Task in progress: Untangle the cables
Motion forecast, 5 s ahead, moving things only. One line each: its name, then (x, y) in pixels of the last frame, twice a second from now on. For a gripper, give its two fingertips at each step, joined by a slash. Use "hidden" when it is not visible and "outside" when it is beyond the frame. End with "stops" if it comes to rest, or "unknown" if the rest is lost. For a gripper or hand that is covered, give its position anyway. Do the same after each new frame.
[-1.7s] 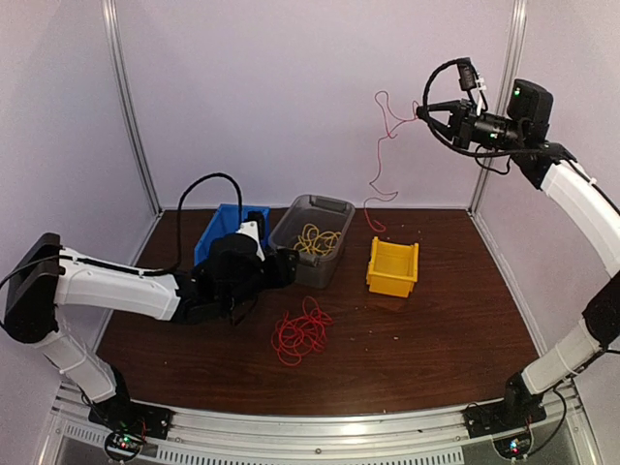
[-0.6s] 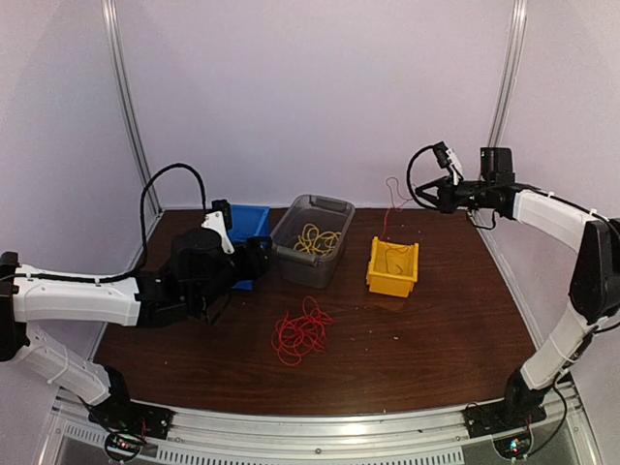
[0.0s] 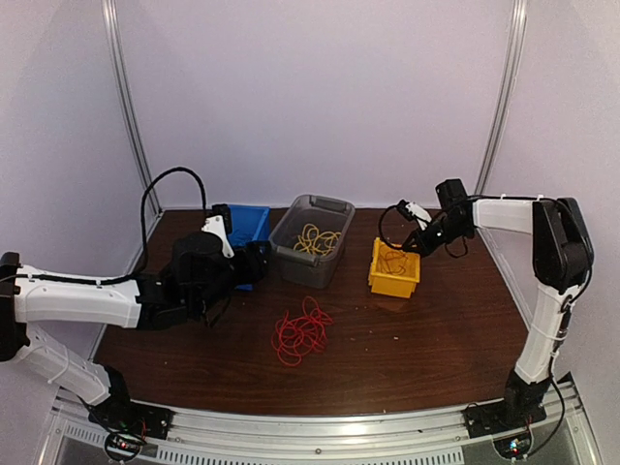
red cable: (303, 328) (303, 328) (303, 328) (303, 328) (317, 325) (335, 321) (354, 316) (340, 316) (321, 315) (302, 315) (336, 319)
red cable: (297, 336) (297, 336) (297, 336) (297, 336) (277, 320) (248, 297) (219, 274) (216, 232) (217, 187) (219, 142) (212, 142)
robot's left gripper: (245, 248)/(269, 244) (245, 253)/(269, 250) (272, 306)/(291, 310) (283, 319)/(288, 319) (285, 309)/(285, 309) (271, 286)/(271, 286) (210, 248)/(210, 248) (193, 219)/(193, 219) (183, 84)/(184, 84) (189, 37)/(189, 37) (195, 42)/(195, 42)
robot's right gripper: (403, 249)/(403, 249) (399, 249)/(406, 243) (366, 279)/(371, 265) (328, 322)/(329, 305) (304, 326)/(304, 315) (353, 227)/(353, 227) (433, 191)/(437, 183) (418, 251)/(420, 237) (368, 241)/(370, 222) (300, 295)/(301, 271) (288, 317)/(286, 302)

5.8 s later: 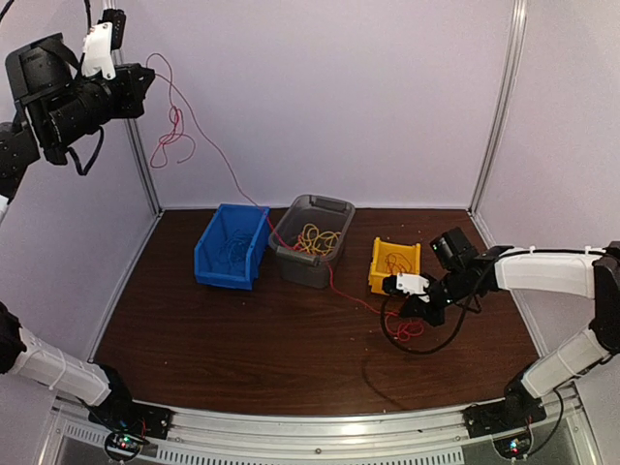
red cable: (402, 325) (415, 323) (429, 313) (423, 275) (417, 237) (411, 199) (402, 197) (407, 188) (404, 205) (398, 238) (395, 252)
red cable: (199, 155) (70, 109) (240, 199) (267, 251) (291, 301) (316, 352) stops
robot's left gripper: (152, 74)/(152, 74) (82, 37)/(83, 37) (197, 158)/(197, 159) (235, 193)/(235, 193) (270, 246)/(287, 259) (354, 260)/(374, 270) (397, 250)/(406, 250) (387, 248)/(388, 248) (399, 234)/(399, 234) (386, 243)/(401, 239) (379, 248)/(398, 244)
robot's right gripper: (401, 315)/(401, 315) (427, 320)/(427, 320) (431, 279)/(431, 279) (434, 209)/(434, 209) (427, 166)/(427, 166) (423, 139)/(423, 139) (412, 140)/(412, 140) (420, 119)/(420, 119) (414, 155)/(414, 155) (404, 208)/(404, 208) (401, 227)/(401, 227)

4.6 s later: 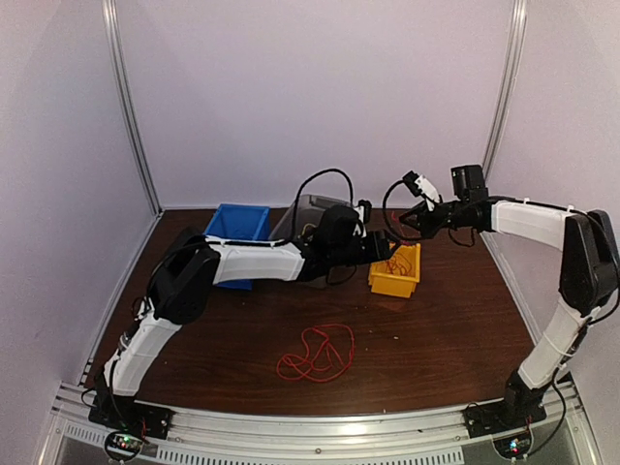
red cable: (397, 247) (394, 254) (393, 264) (393, 264) hidden hidden (393, 263) stops
red cable: (317, 355) (317, 355) (317, 355) (317, 355) (317, 355) (316, 355) (319, 334) (327, 278) (328, 250) (340, 254) (342, 262)
robot's left gripper: (383, 249)/(400, 245) (376, 242)/(395, 238) (340, 205)/(362, 204) (293, 234)/(320, 237) (276, 300)/(294, 309) (255, 323)/(276, 329) (241, 306)/(264, 309) (267, 286)/(287, 295) (295, 262)/(311, 275) (320, 236)/(334, 244) (321, 241)/(332, 243)
robot's right gripper: (401, 219)/(401, 219) (400, 229)/(401, 229) (396, 255)/(396, 255) (397, 260)/(402, 254) (391, 254)/(396, 241) (346, 367)/(344, 344) (335, 354)/(335, 353) (347, 212)/(347, 212) (344, 215)/(344, 215) (344, 226)/(344, 226) (348, 228)/(348, 228)

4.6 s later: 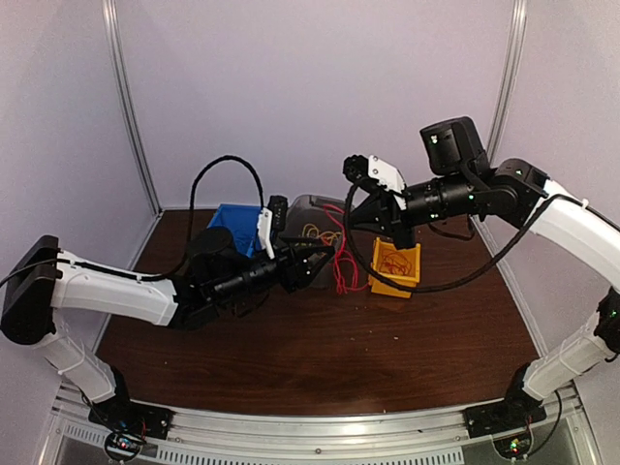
red cable: (343, 256) (342, 265) (341, 269) (308, 244) (265, 210) (290, 208) (283, 204) (297, 205) (300, 187) (302, 184) (350, 202)
robot's left gripper: (320, 242)/(333, 249) (328, 242)/(337, 242) (340, 245)/(343, 243) (294, 194)/(294, 194) (273, 158)/(274, 158) (277, 134)/(277, 134) (278, 121)/(278, 121) (280, 123)/(280, 123) (230, 116)/(230, 116) (198, 131)/(198, 131) (263, 161)/(264, 161)
robot's right gripper: (346, 224)/(346, 224) (348, 235)/(348, 235) (354, 236)/(354, 236) (381, 277)/(382, 269) (352, 295)/(353, 269) (303, 270)/(309, 246) (324, 268)/(325, 249) (310, 273)/(310, 258) (374, 249)/(374, 249) (430, 243)/(430, 243) (438, 191)/(438, 191)

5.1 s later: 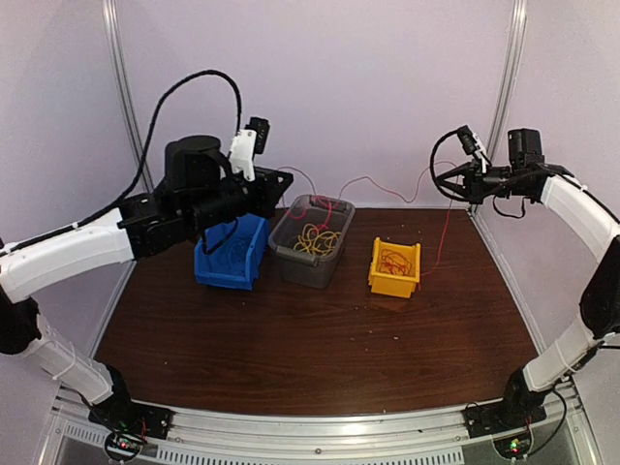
red cable: (360, 206) (383, 189) (396, 182) (390, 208) (389, 223) (386, 239) (394, 231) (399, 237) (400, 256) stops
robot's left gripper: (290, 177)/(291, 177) (344, 165)/(344, 165) (359, 167)/(359, 167) (370, 182)/(370, 182) (377, 186)/(377, 186) (378, 207)/(378, 207) (387, 194)/(387, 194) (397, 184)/(397, 184) (395, 238)/(395, 238) (390, 242)/(409, 242) (387, 220)/(409, 218)
robot's right gripper: (437, 181)/(437, 181) (413, 158)/(413, 158) (428, 146)/(428, 146) (410, 186)/(410, 186) (399, 221)/(399, 221) (390, 249)/(390, 249) (395, 241)/(406, 238) (433, 233)/(448, 228) (451, 253)/(464, 245) (438, 262)/(449, 256) (418, 254)/(428, 249)

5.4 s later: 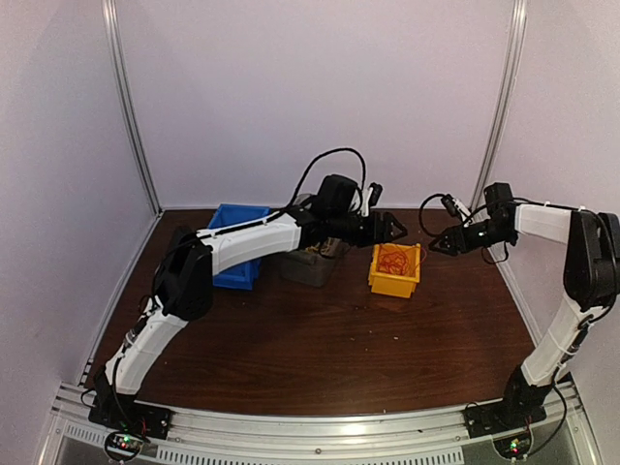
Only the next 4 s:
robot's left gripper: (388, 239)/(407, 235) (378, 259)/(398, 261) (390, 251)/(410, 261) (375, 249)/(396, 263) (362, 207)/(387, 223) (336, 226)/(363, 242) (334, 233)/(360, 248) (326, 227)/(353, 241) (280, 211)/(319, 229)
robot's right gripper: (429, 247)/(439, 245) (427, 245)/(436, 243) (424, 246)/(434, 244) (423, 249)/(433, 247) (414, 260)/(424, 257) (419, 260)/(425, 259) (416, 252)/(416, 252) (390, 269)/(394, 267) (413, 213)/(430, 206)

